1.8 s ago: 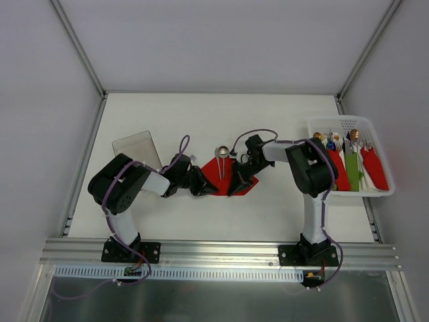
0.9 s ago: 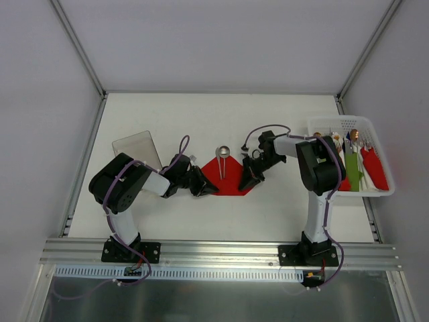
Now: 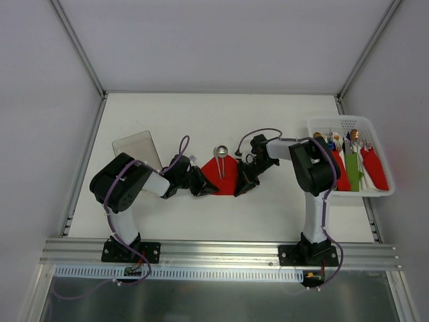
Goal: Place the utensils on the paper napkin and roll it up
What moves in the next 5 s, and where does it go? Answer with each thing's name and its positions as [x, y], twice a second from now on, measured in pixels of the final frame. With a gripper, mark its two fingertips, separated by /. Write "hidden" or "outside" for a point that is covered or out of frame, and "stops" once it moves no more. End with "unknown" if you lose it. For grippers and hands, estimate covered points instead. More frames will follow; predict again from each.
robot's left gripper: [217, 190]/[217, 190] [217, 190]/[217, 190] [217, 190]/[218, 190] [217, 190]/[217, 190] [213, 190]/[214, 189] [213, 190]/[214, 189] [215, 191]/[216, 190] [213, 194]/[214, 194] [199, 196]/[200, 195] [190, 189]/[195, 186] [192, 180]/[197, 176]
robot's right gripper: [235, 195]/[235, 195] [243, 193]/[243, 193] [231, 186]/[231, 186] [229, 189]/[229, 189] stops

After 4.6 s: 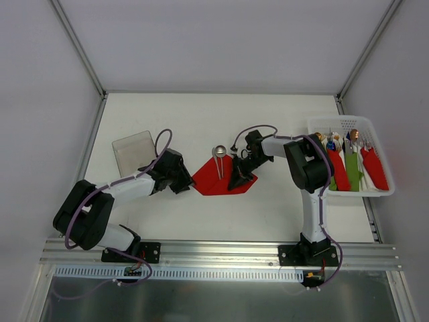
robot's left gripper: [189, 187]/[195, 183] [194, 179]/[199, 175] [197, 178]/[203, 171] [197, 171]/[203, 163] [199, 176]/[205, 168] [198, 182]/[203, 177] [201, 177]/[201, 177] [201, 180]/[201, 180] [199, 184]/[199, 184] [199, 184]/[199, 184] [205, 173]/[205, 173]
robot's right gripper: [229, 189]/[229, 189] [229, 189]/[229, 189] [229, 189]/[229, 189] [229, 189]/[229, 189] [230, 188]/[230, 188] [230, 188]/[230, 188] [230, 187]/[230, 187] [229, 183]/[231, 184] [228, 181]/[229, 182] [222, 180]/[223, 180] [222, 181]/[223, 181]

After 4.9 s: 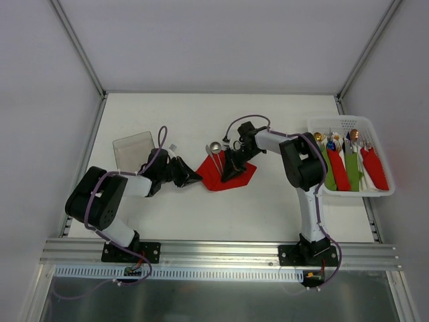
red paper napkin: [226, 172] [230, 171] stops
robot's left gripper: [202, 178]/[202, 177] [217, 165]/[217, 164] [224, 165]/[224, 165] [223, 168]/[223, 168] [225, 166]/[225, 166] [233, 159]/[233, 159] [234, 165]/[234, 165] [232, 168]/[232, 167] [226, 169]/[227, 169] stops
robot's right gripper: [222, 181]/[223, 181] [222, 181]/[223, 181] [226, 179]/[227, 179] [233, 174]/[234, 175] [244, 175]/[244, 175] [243, 177]/[243, 177] [242, 177]/[242, 178] [241, 177]/[242, 178] [235, 177]/[240, 178] [233, 183]/[239, 183] [234, 181]/[234, 181]

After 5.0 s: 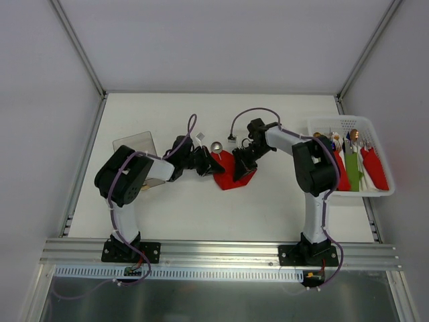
robot's left gripper: [224, 169]/[225, 169] [221, 170]/[221, 170] [226, 160]/[226, 160] [231, 164]/[232, 164] [233, 169]/[233, 169] [232, 169]/[232, 169] [231, 170]/[233, 169] [232, 170]/[233, 169] [224, 169]/[230, 165] [224, 160]/[227, 159] [222, 167]/[223, 167]
robot's right gripper: [234, 181]/[234, 181] [232, 180]/[232, 180] [232, 181]/[232, 181] [232, 181]/[232, 181] [232, 181]/[232, 181] [231, 178]/[233, 178] [232, 167]/[232, 167] [229, 176]/[229, 176] [231, 180]/[231, 180] [230, 181]/[230, 181] [229, 184]/[229, 184]

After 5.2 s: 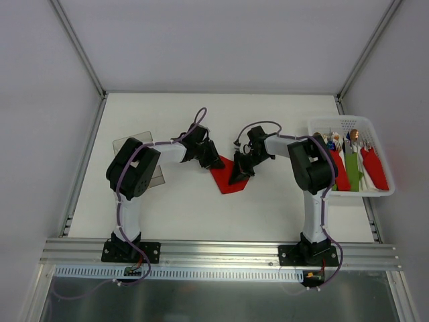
robot's left gripper: [222, 167]/[224, 166] [222, 168]/[223, 168] [223, 169]/[224, 168] [224, 167]/[226, 166] [203, 167]/[207, 165] [210, 170]/[212, 167] [212, 170]/[214, 166] [219, 178]/[219, 178] [218, 185]/[221, 182] [223, 190]/[224, 189] [221, 175]/[224, 173]
robot's right gripper: [229, 184]/[229, 184] [229, 183]/[229, 184] [223, 170]/[225, 171] [223, 178]/[226, 179] [223, 179]/[225, 180] [222, 179]/[225, 180] [223, 178]/[225, 180] [224, 179]/[226, 180] [226, 179]/[228, 180] stops

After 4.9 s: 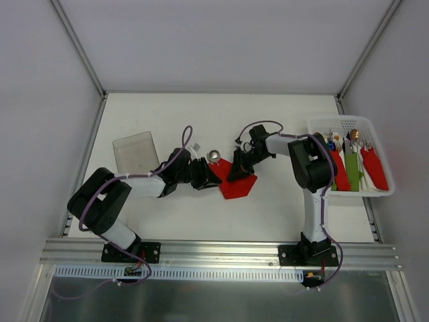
robot's left gripper: [218, 183]/[222, 181] [225, 174]/[226, 174] stops
robot's right gripper: [228, 180]/[230, 181] [229, 181]/[230, 181] [229, 177]/[236, 180] [254, 172]/[265, 176] [244, 176]/[253, 183] [237, 169]/[244, 176] [235, 167]/[239, 171] [237, 176]/[243, 182] [240, 182]/[246, 188] [240, 169]/[245, 176] [239, 174]/[240, 174]

